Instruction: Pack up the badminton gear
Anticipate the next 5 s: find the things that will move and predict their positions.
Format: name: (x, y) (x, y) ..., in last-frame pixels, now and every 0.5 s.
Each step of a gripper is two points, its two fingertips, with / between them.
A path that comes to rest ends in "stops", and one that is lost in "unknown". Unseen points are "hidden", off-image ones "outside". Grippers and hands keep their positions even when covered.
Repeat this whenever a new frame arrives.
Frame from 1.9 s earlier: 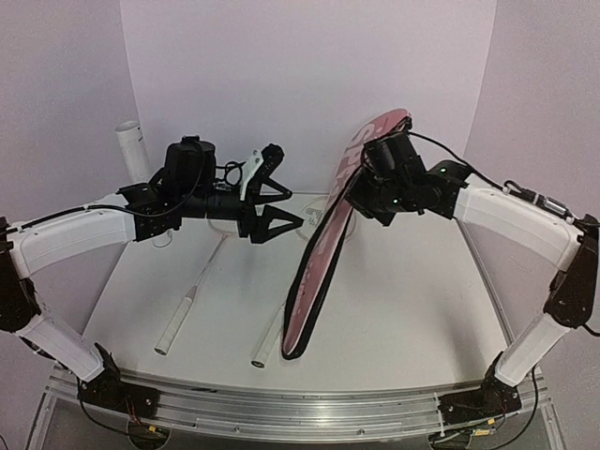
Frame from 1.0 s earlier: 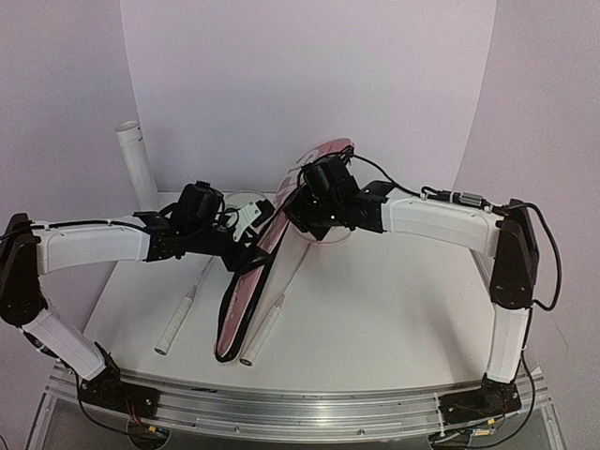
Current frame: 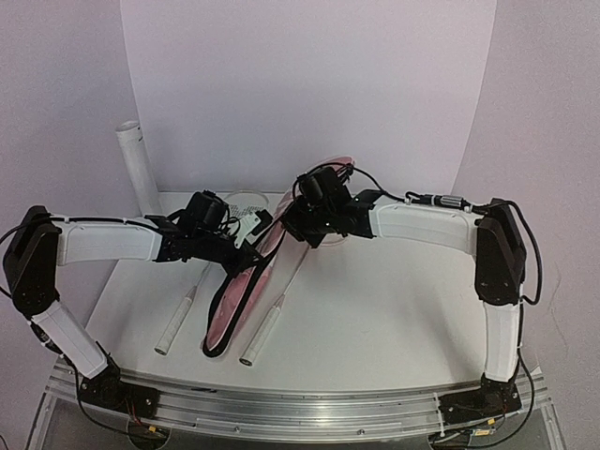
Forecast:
pink racket bag: (275, 244) (269, 245) (268, 244) (268, 244) (268, 244) (268, 244) (270, 244) (277, 250) (275, 252) (273, 255) (270, 255)
robot's left gripper: (260, 259)/(261, 260) (258, 246)/(259, 246) (261, 242)/(261, 242) (261, 243)/(261, 243) (260, 244)/(260, 244) (260, 243)/(260, 243) (259, 241)/(260, 241) (263, 236)/(263, 236) (236, 225)/(237, 225) (239, 249)/(240, 250) (244, 249)/(244, 249)
robot's right gripper: (283, 225)/(285, 228) (278, 241)/(293, 250) (270, 243)/(282, 251) (267, 240)/(278, 248) (265, 243)/(274, 250) (267, 244)/(274, 250) (262, 242)/(272, 251) (291, 266)/(291, 266) (307, 243)/(307, 243) (297, 273)/(302, 274) (306, 247)/(330, 257)

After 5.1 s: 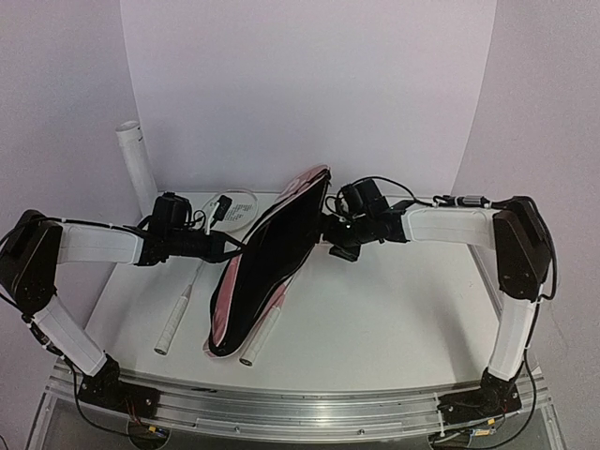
pink racket bag: (269, 255) (269, 255) (269, 240) (261, 243) (258, 248) (252, 249) (247, 254) (234, 239) (234, 231) stops
pink and white badminton racket: (299, 265) (299, 265) (299, 265) (299, 265) (299, 265) (299, 265) (299, 265) (299, 265) (299, 265) (299, 265) (325, 270)
robot's left gripper: (244, 248)/(244, 248) (244, 248)/(245, 248) (228, 236)/(241, 240) (247, 213)/(262, 228) (255, 219)/(268, 234) (242, 227)/(243, 228) (237, 217)/(238, 217) (234, 211)/(235, 211) (229, 197)/(230, 198) (223, 195)/(224, 196) (225, 195)/(226, 195)
robot's right gripper: (304, 238)/(330, 252) (304, 245)/(306, 247) (282, 214)/(283, 214) (274, 217)/(275, 217) (273, 218)/(274, 218) (271, 218)/(277, 221) (310, 258)/(330, 267) (274, 210)/(297, 222) (283, 271)/(309, 282) (260, 301)/(284, 306) (309, 319)/(325, 320)

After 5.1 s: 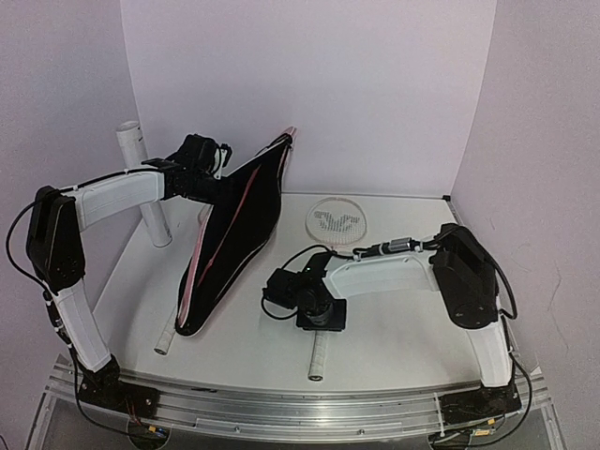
pink racket bag: (233, 230) (235, 228) (238, 230) (253, 247) (257, 247) (261, 248) (261, 248) (261, 248) (261, 248) (262, 247) (263, 242)
pink and white badminton racket: (329, 271) (335, 272) (340, 271) (358, 267) (361, 279) (363, 291) (357, 304) (361, 304) (367, 300) (353, 278) (342, 299)
robot's left gripper: (225, 195)/(226, 195) (227, 194)/(228, 194) (232, 200)/(233, 200) (247, 211)/(248, 211) (256, 218)/(257, 218) (263, 229)/(264, 229) (264, 230)/(265, 230) (265, 230)/(266, 230) (265, 230)/(266, 230) (267, 225)/(268, 225) (268, 218)/(268, 218)
robot's right gripper: (317, 321)/(334, 322) (320, 322)/(339, 325) (333, 322)/(340, 324) (360, 312)/(367, 313) (366, 320)/(374, 320) (371, 333)/(379, 333) (361, 369)/(369, 369) (354, 373)/(371, 375) (366, 367)/(374, 368) (357, 354)/(366, 354) (353, 384)/(363, 381)

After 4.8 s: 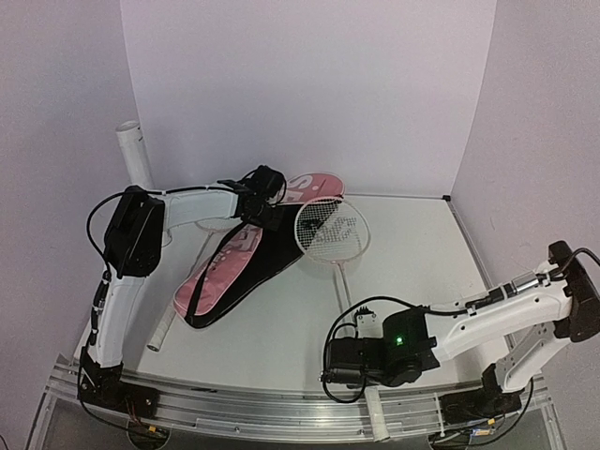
pink racket bag: (262, 244) (263, 238) (280, 254) (286, 256) (286, 260) (278, 269) (275, 270) (276, 272) (275, 272) (269, 273) (275, 269)
pink and white badminton racket: (348, 290) (331, 319) (320, 275) (321, 257) (317, 255) (306, 268) (302, 270) (300, 270) (300, 271) (296, 275) (287, 272)
robot's left gripper: (268, 220)/(269, 220) (270, 215)/(271, 215) (287, 235)/(288, 235) (311, 242)/(311, 242) (308, 248)/(309, 248) (296, 257)/(297, 257) (289, 260)/(290, 260) (291, 262)/(292, 262) (292, 262)/(292, 262) (281, 253)/(282, 252) (271, 242)/(272, 242)
robot's right gripper: (356, 368)/(366, 367) (351, 385)/(361, 382) (324, 336)/(333, 336) (311, 297)/(320, 300) (302, 301)/(310, 305) (289, 295)/(303, 301) (291, 273)/(315, 281) (321, 272)/(340, 285) (316, 266)/(320, 270) (325, 243)/(326, 244) (343, 258)/(344, 259)

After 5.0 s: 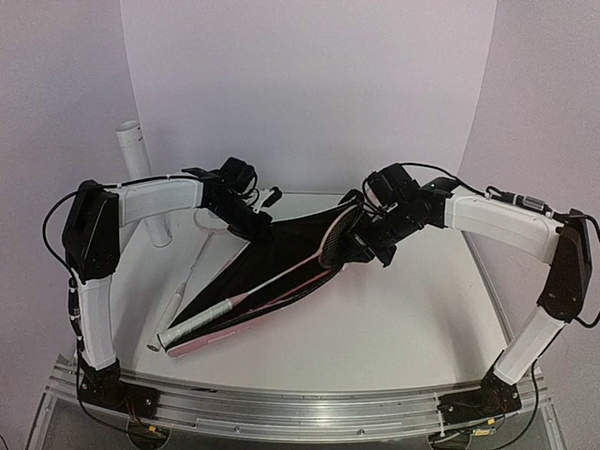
pink racket bag: (276, 269) (275, 270) (278, 288) (279, 288) (280, 289) (281, 291) (282, 290) (283, 289) (283, 281) (283, 269) (292, 250)
pink and white badminton racket: (286, 272) (284, 277) (281, 294) (280, 294) (279, 296) (280, 297) (285, 296) (290, 296) (291, 283) (290, 262) (295, 243)
robot's left gripper: (271, 242)/(272, 242) (276, 246)/(276, 247) (271, 261)/(272, 262) (267, 265)/(268, 265) (267, 264)/(268, 265) (268, 264)/(268, 265) (270, 263)/(270, 264) (273, 264)/(273, 264) (270, 258)/(271, 258) (280, 236)/(281, 236) (292, 214)/(293, 214)
robot's right gripper: (343, 258)/(344, 259) (336, 257)/(337, 258) (328, 271)/(339, 274) (298, 241)/(313, 233) (239, 341)/(230, 316) (226, 354)/(217, 338) (228, 345)/(225, 340) (235, 347)/(228, 335) (238, 326)/(234, 296) (234, 261)/(248, 231) (205, 262)/(233, 249)

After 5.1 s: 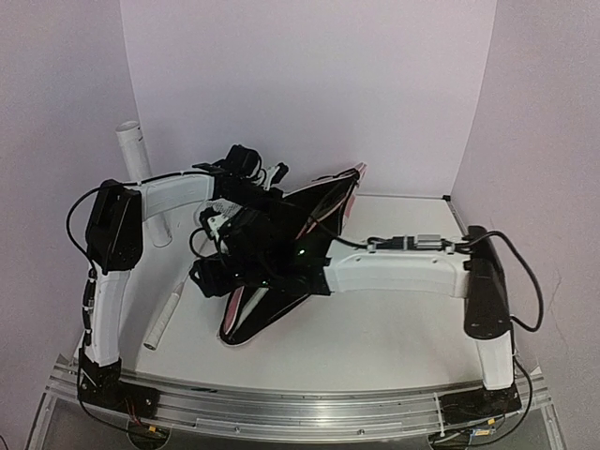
pink racket bag: (293, 247) (294, 251) (293, 255) (292, 255) (292, 256) (292, 255) (288, 254) (286, 254) (286, 255) (281, 257) (286, 255)
pink and white badminton racket: (296, 240) (296, 242) (295, 245) (294, 245) (294, 244) (294, 244) (290, 243) (289, 243) (290, 243) (288, 251) (292, 254)
robot's left gripper: (289, 214)/(289, 214) (288, 216)/(288, 217) (287, 224)/(288, 225) (291, 224)/(291, 225) (291, 227)/(292, 227) (291, 226)/(292, 226) (290, 225)/(291, 225) (291, 226)/(291, 226) (291, 226)/(292, 227) (263, 207)/(283, 222) (176, 276)/(197, 295)
robot's right gripper: (192, 274)/(220, 262) (163, 346)/(176, 318) (164, 335)/(181, 309) (146, 324)/(161, 297) (158, 326)/(172, 305) (199, 328)/(218, 308) (207, 300)/(237, 283) (310, 234)/(344, 242) (323, 252)/(330, 255) (321, 244)/(321, 245) (323, 236)/(324, 236)

